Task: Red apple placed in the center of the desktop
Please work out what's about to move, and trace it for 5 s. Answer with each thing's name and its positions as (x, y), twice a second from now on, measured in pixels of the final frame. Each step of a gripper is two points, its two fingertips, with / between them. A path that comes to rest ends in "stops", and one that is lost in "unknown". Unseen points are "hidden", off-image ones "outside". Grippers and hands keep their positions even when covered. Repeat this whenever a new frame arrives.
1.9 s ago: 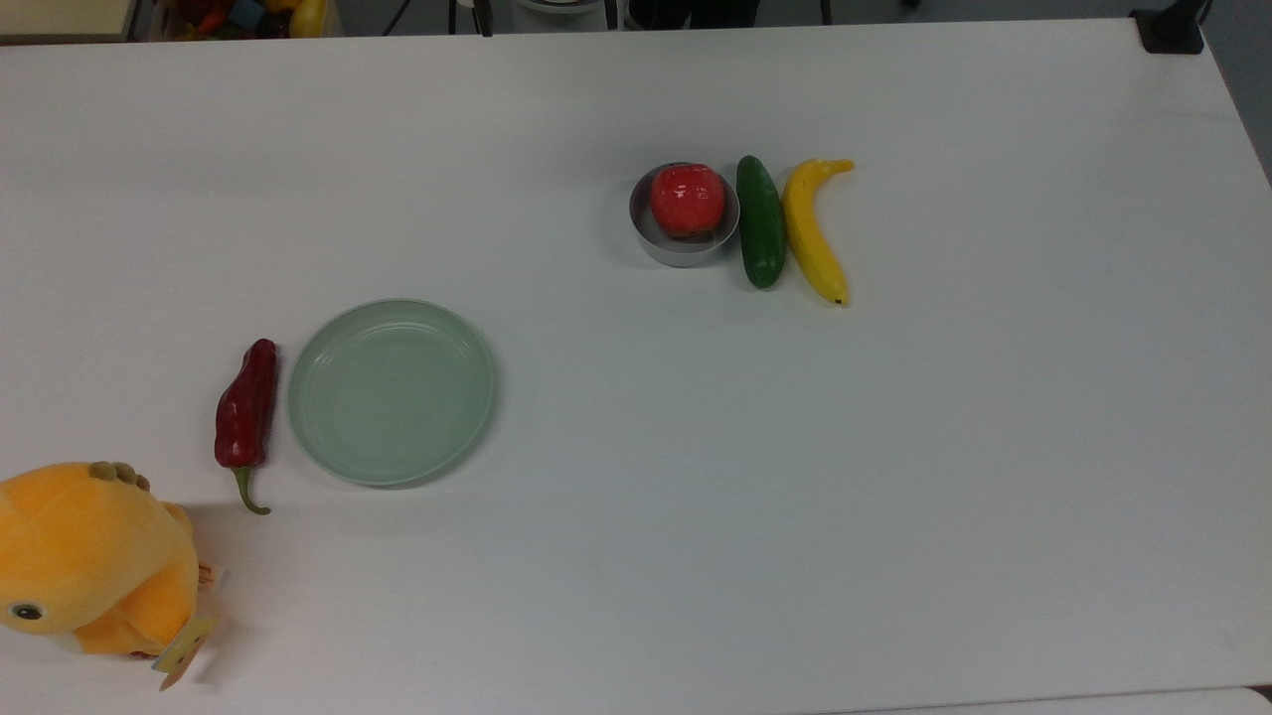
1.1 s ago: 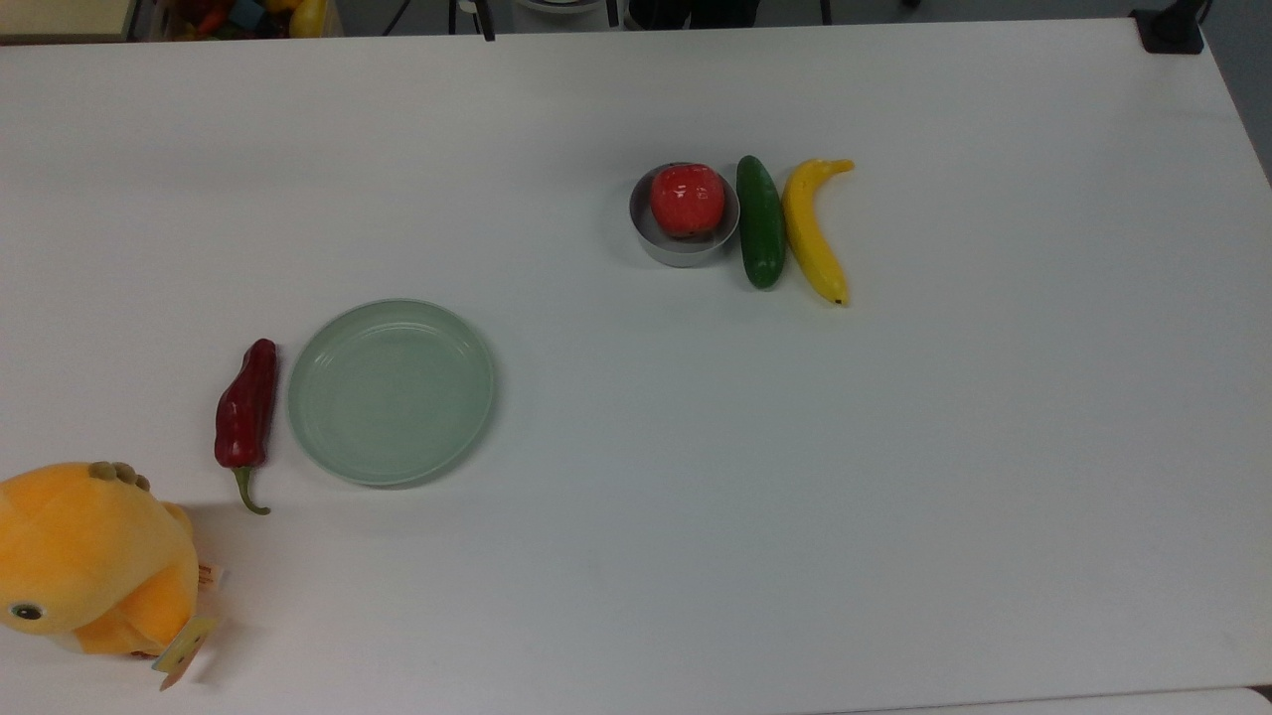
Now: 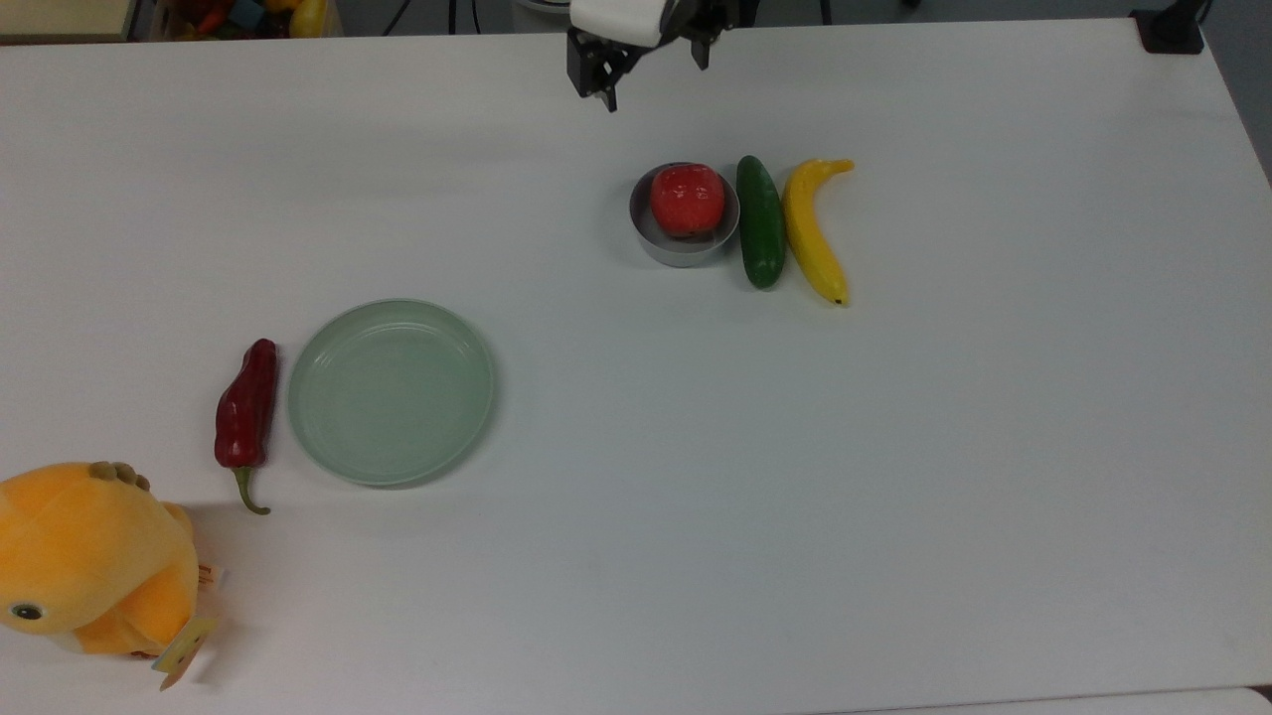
red apple: (688, 201) (688, 201) (688, 201) (688, 201) (688, 201) (687, 201) (685, 203) (681, 203) (673, 188) (603, 138) (533, 113)
gripper: (612, 102)/(695, 64) (631, 140)/(705, 103) (646, 184)/(721, 154) (658, 188)/(734, 164) (656, 191)/(730, 167) (657, 197)/(717, 177) (654, 198)/(711, 180) (654, 199)/(712, 182) (640, 181)/(702, 165) (573, 130)/(642, 119) (486, 87)/(554, 84)

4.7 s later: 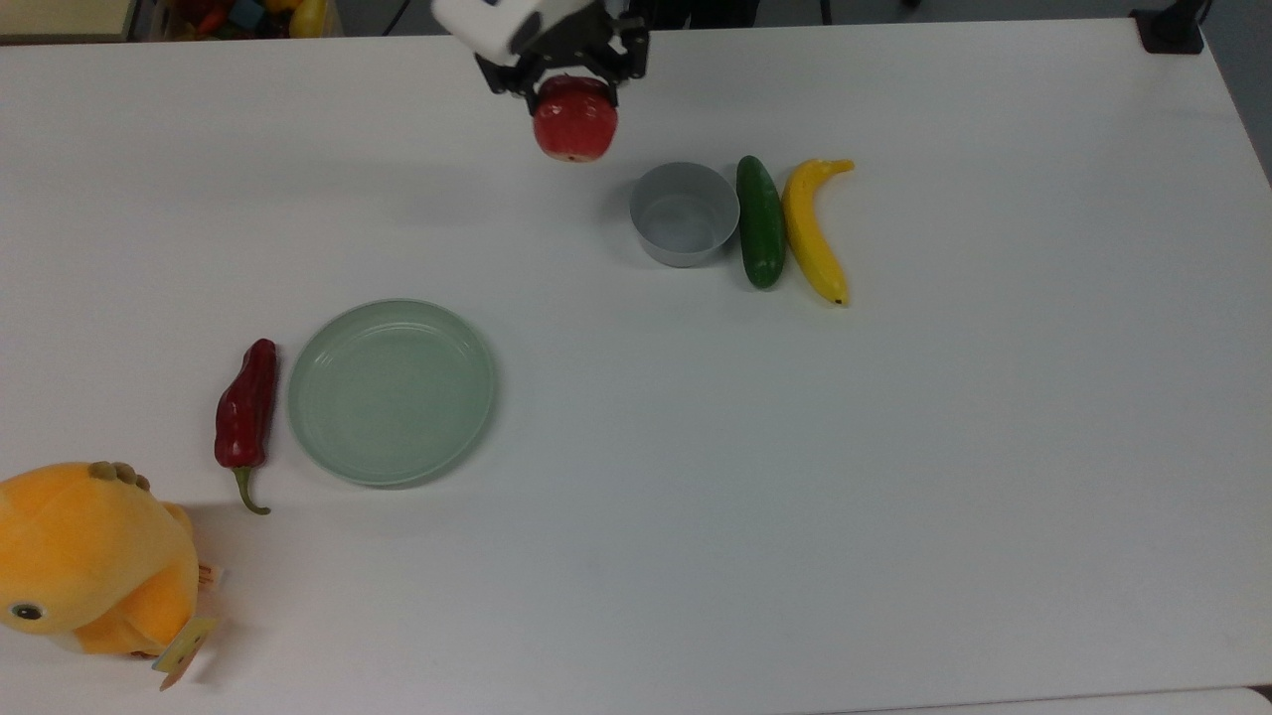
red apple: (574, 119) (513, 110) (485, 167) (481, 187) stops
gripper: (538, 109)/(608, 101) (475, 96)/(540, 96) (452, 159)/(510, 167) (451, 176)/(508, 184) (441, 176)/(514, 187) (429, 169)/(505, 180) (390, 72)/(481, 78) outside outside outside (455, 21)/(566, 11)

